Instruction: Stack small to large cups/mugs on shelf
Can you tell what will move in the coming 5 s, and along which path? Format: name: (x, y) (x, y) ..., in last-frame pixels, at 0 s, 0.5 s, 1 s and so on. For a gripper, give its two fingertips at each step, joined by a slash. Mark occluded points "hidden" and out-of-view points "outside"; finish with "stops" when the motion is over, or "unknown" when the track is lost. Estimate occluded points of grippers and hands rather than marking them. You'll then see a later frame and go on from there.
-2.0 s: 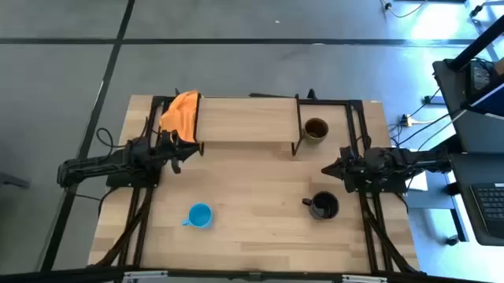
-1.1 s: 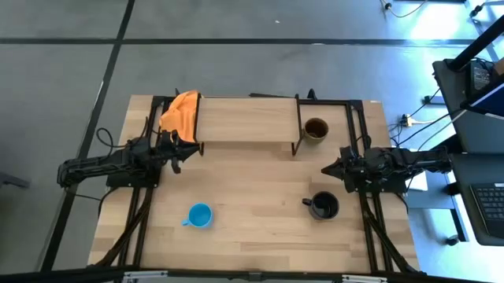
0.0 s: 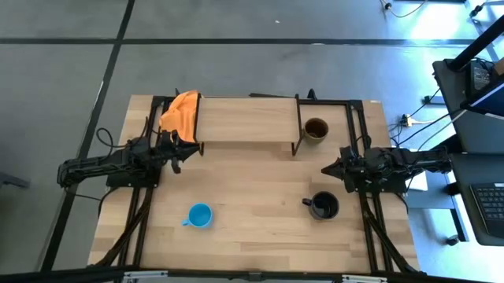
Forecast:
robot's left gripper: (200, 145)/(200, 148) (200, 145)/(200, 148) (200, 145)/(200, 148) (199, 143)/(199, 146) (187, 126)/(186, 128) (179, 116)/(179, 117) (179, 116)/(179, 117) (180, 116)/(179, 118) (177, 115)/(177, 116) (180, 117)/(180, 119) (190, 132)/(191, 135)
robot's right gripper: (321, 172)/(321, 171) (321, 172)/(321, 171) (321, 172)/(321, 171) (320, 165)/(320, 164) (334, 135)/(334, 134) (348, 124)/(347, 124) (345, 126)/(345, 125) (348, 126)/(347, 126) (355, 125)/(354, 124) (338, 128)/(338, 127) (340, 124)/(340, 123)

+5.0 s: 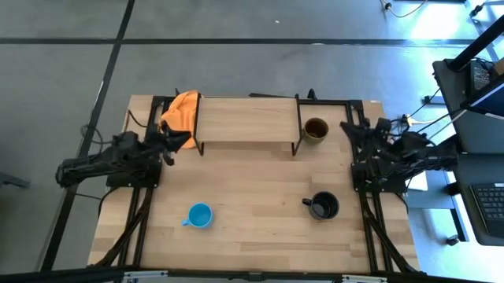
robot's left gripper: (190, 132)/(191, 135) (178, 131)/(179, 133) (178, 131)/(179, 133) (180, 133)/(181, 134) (184, 140)/(185, 140) (183, 143)/(184, 144) stops
robot's right gripper: (340, 124)/(340, 123) (345, 116)/(346, 115) (337, 125)/(338, 125) (333, 123)/(334, 123) (342, 121)/(345, 120) (328, 116)/(336, 114) (322, 124)/(330, 122) (321, 124)/(330, 121) (322, 128)/(330, 126) (325, 128)/(328, 127) (331, 124)/(332, 123)

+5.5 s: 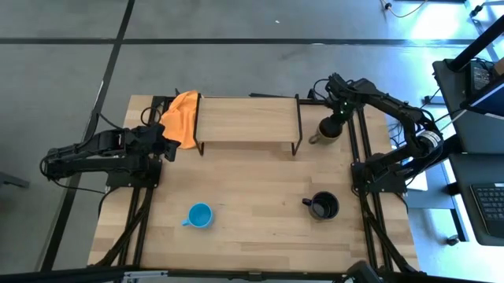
olive-brown mug: (328, 130) (328, 129) (328, 128) (327, 128) (327, 128) (327, 128) (327, 127) (327, 126) (328, 121) (330, 113) (321, 108)
robot's right gripper: (338, 124)/(339, 123) (335, 120)/(337, 118) (329, 118)/(335, 112) (335, 121)/(347, 120) (333, 128)/(345, 129) (335, 132)/(342, 132) (338, 127)/(341, 127) (338, 126)/(340, 126) (338, 119)/(340, 119) (342, 107)/(344, 107) (335, 103)/(337, 103)

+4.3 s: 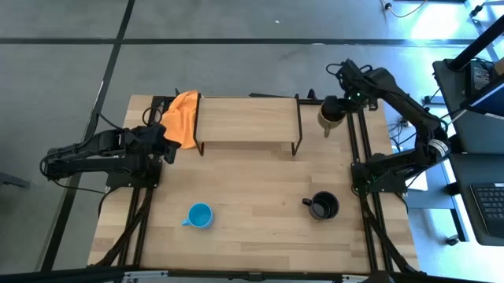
olive-brown mug: (331, 116) (328, 108) (309, 107) (289, 106) stops
robot's right gripper: (342, 112)/(344, 112) (339, 107)/(341, 106) (319, 98)/(321, 98) (297, 98)/(298, 97) (296, 104)/(298, 104) (295, 105)/(297, 105) (295, 106)/(296, 106) (297, 105)/(299, 104) stops

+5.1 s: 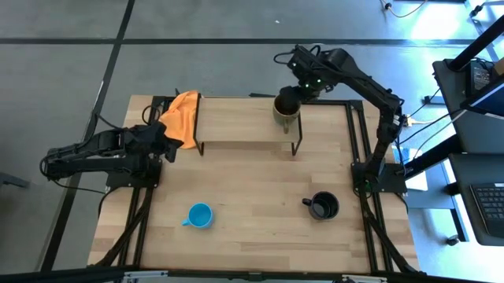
robot's left gripper: (182, 142)/(184, 143) (183, 142)/(184, 143) (187, 137)/(188, 138) (187, 140)/(188, 141) (188, 141)/(189, 142) (189, 155)/(190, 156) (187, 160)/(188, 162) (187, 162)/(187, 163) (186, 168)/(185, 169) stops
robot's right gripper: (296, 101)/(300, 99) (300, 89)/(303, 88) (295, 121)/(297, 119) (296, 157)/(298, 153) (294, 174)/(296, 171) (281, 200)/(284, 197) (291, 215)/(293, 211) (301, 231)/(303, 227) (317, 232)/(322, 231) (287, 197)/(291, 194) (295, 181)/(297, 177)

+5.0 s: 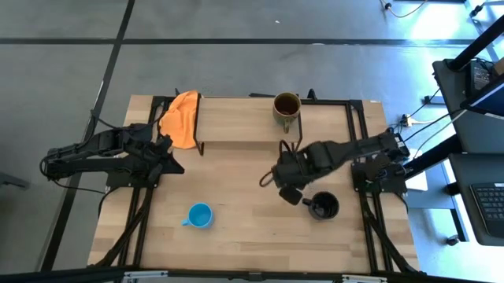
robot's left gripper: (184, 171)/(184, 172) (185, 170)/(185, 171) (185, 170)/(185, 171) (186, 167)/(186, 168) (190, 162)/(189, 163) (192, 157)/(191, 158) stops
robot's right gripper: (295, 181)/(297, 177) (304, 152)/(306, 148) (341, 168)/(344, 166) (338, 184)/(341, 181) (329, 175)/(331, 172) (323, 169)/(326, 166) (337, 178)/(340, 176) (343, 192)/(345, 189) (335, 203)/(338, 200) (338, 198)/(341, 195) (342, 194)/(345, 192)

